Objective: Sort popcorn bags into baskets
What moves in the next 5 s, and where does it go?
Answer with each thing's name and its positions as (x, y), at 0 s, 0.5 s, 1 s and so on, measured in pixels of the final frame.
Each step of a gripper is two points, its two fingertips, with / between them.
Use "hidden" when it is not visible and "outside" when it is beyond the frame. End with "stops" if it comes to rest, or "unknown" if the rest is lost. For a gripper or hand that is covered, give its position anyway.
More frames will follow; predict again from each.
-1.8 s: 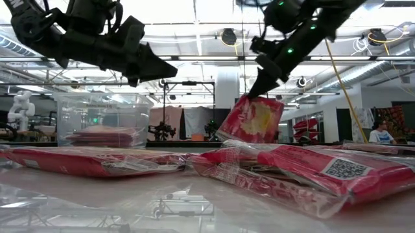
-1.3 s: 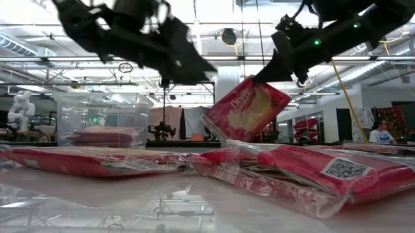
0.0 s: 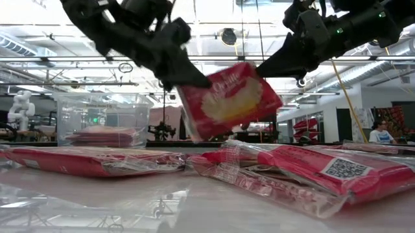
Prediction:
red popcorn bag: (230, 102) (220, 96) (211, 90) (210, 99) (212, 108) (214, 111) (190, 96) (156, 69) (130, 64) (111, 84) (106, 112)
robot's left gripper: (209, 84)/(209, 84) (197, 70)/(196, 70) (196, 67)/(196, 66) (201, 64)/(200, 58) (212, 81)/(212, 73) (210, 98)/(210, 95) (187, 89)/(186, 88) (151, 53)/(151, 53) (134, 53)/(134, 53) (115, 79)/(115, 79) (111, 98)/(111, 98)
robot's right gripper: (256, 71)/(256, 74) (240, 81)/(241, 89) (231, 100)/(231, 103) (232, 106)/(232, 106) (232, 107)/(232, 107) (236, 114)/(236, 115) (228, 93)/(229, 95) (228, 99)/(230, 101) (230, 106)/(231, 107) stops

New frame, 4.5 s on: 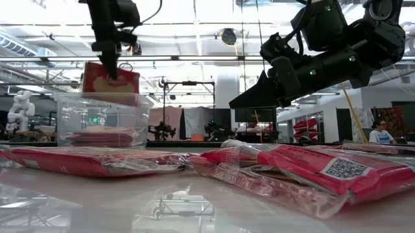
red popcorn bag: (111, 84) (106, 112) (102, 129) stops
red popcorn bag: (324, 151) (324, 151) (324, 151) (324, 151) (324, 151) (324, 151) (324, 151) (323, 150) (319, 149) (316, 147) (280, 139)
robot's left gripper: (115, 79)/(115, 79) (111, 98)/(111, 98) (122, 99)/(122, 99) (142, 84)/(142, 84) (157, 78)/(157, 78) (150, 68)/(149, 68) (152, 79)/(152, 78) (163, 83)/(163, 82) (163, 82)/(163, 81) (165, 78)/(165, 77) (173, 63)/(172, 63)
robot's right gripper: (230, 106)/(231, 107) (230, 106)/(231, 107) (232, 111)/(233, 112) (251, 124)/(253, 124) (281, 81)/(282, 88) (279, 88)/(280, 98) (351, 134)/(356, 135) (369, 145)/(379, 144) (356, 156)/(369, 157) (349, 153)/(350, 153) (309, 129)/(309, 129)

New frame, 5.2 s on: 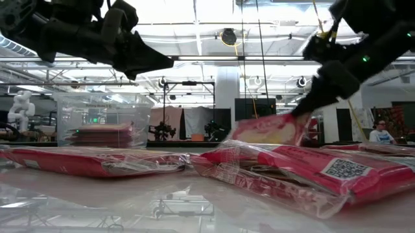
red popcorn bag: (266, 135) (255, 124) (239, 131) (233, 139) (229, 149) (228, 151) (224, 150) (217, 143) (215, 134) (214, 127) (212, 121)
robot's left gripper: (174, 64)/(174, 63) (176, 78)/(178, 73) (197, 99)/(201, 95) (213, 106)/(215, 104) (212, 109)/(212, 107) (200, 132)/(200, 132) (201, 131)/(202, 130) (204, 127)/(204, 127) (211, 109)/(214, 108) (208, 118)/(207, 117) (208, 95)/(208, 95)
robot's right gripper: (291, 112)/(291, 112) (270, 91)/(270, 91) (260, 101)/(260, 101) (252, 97)/(252, 97) (248, 88)/(248, 88) (256, 123)/(258, 125) (249, 155)/(251, 157) (240, 131)/(240, 131) (239, 108)/(239, 108) (235, 99)/(235, 99) (233, 78)/(233, 79)

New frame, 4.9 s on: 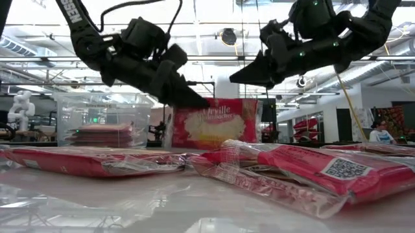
red popcorn bag: (213, 125) (206, 107) (215, 53) (217, 37) (213, 46) (215, 68) (217, 76) (218, 78) (218, 79) (174, 72) (132, 52)
robot's left gripper: (209, 106)/(209, 105) (203, 87)/(203, 86) (206, 26)/(206, 25) (206, 6)/(206, 5) (201, 23)/(201, 13) (198, 30)/(196, 13) (204, 48)/(204, 35) (217, 73)/(219, 63) (217, 70)/(217, 69) (173, 68)/(173, 67) (135, 50)/(134, 49)
robot's right gripper: (230, 79)/(230, 79) (250, 102)/(252, 106) (242, 75)/(242, 84) (230, 26)/(229, 34) (231, 49)/(231, 51) (235, 77)/(235, 77) (236, 81)/(236, 82) (237, 82)/(237, 83) (237, 81)/(236, 82) (234, 89)/(236, 91) (240, 95)/(241, 97)

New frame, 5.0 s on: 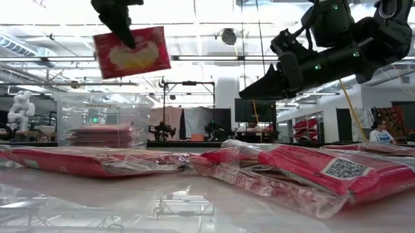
red popcorn bag: (132, 52) (117, 61) (114, 78) (104, 95) (104, 102) (100, 118) (99, 125) stops
robot's left gripper: (135, 50)/(134, 49) (120, 58)/(120, 59) (118, 75)/(118, 76) (108, 86)/(108, 86) (106, 92)/(105, 92) (109, 91)/(110, 93) (143, 77)/(143, 77) (156, 86)/(156, 86) (169, 49)/(168, 46) (169, 48)/(168, 45) (171, 53)/(171, 50)
robot's right gripper: (240, 95)/(241, 97) (242, 95)/(242, 98) (244, 95)/(243, 98) (244, 95)/(243, 98) (244, 95)/(243, 98) (244, 96)/(243, 98) (247, 99)/(245, 104) (248, 88)/(246, 97) (327, 89)/(311, 96) (331, 99)/(303, 113) (344, 130)/(310, 138)

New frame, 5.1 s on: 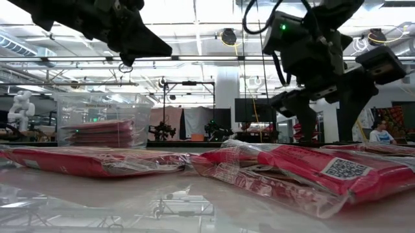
red popcorn bag: (375, 151) (380, 151) (380, 150) (373, 153) (372, 154) (370, 155) (369, 151) (325, 140) (291, 129) (283, 121) (274, 112)
robot's left gripper: (172, 54)/(172, 51) (173, 58)/(174, 56) (172, 59)/(172, 57) (185, 51)/(185, 49) (210, 65)/(211, 63) (209, 81)/(210, 79) (209, 82)/(210, 81) (210, 77)/(211, 76) (212, 73)/(214, 67) (213, 104)/(218, 94) (242, 111)/(244, 105)
robot's right gripper: (345, 130)/(311, 139) (357, 148)/(331, 154) (344, 151)/(343, 152) (324, 128)/(324, 128) (312, 128)/(308, 130) (352, 147)/(334, 158) (371, 156)/(370, 156) (321, 128)/(321, 128) (292, 98)/(292, 98) (281, 77)/(281, 77) (280, 71)/(280, 71)

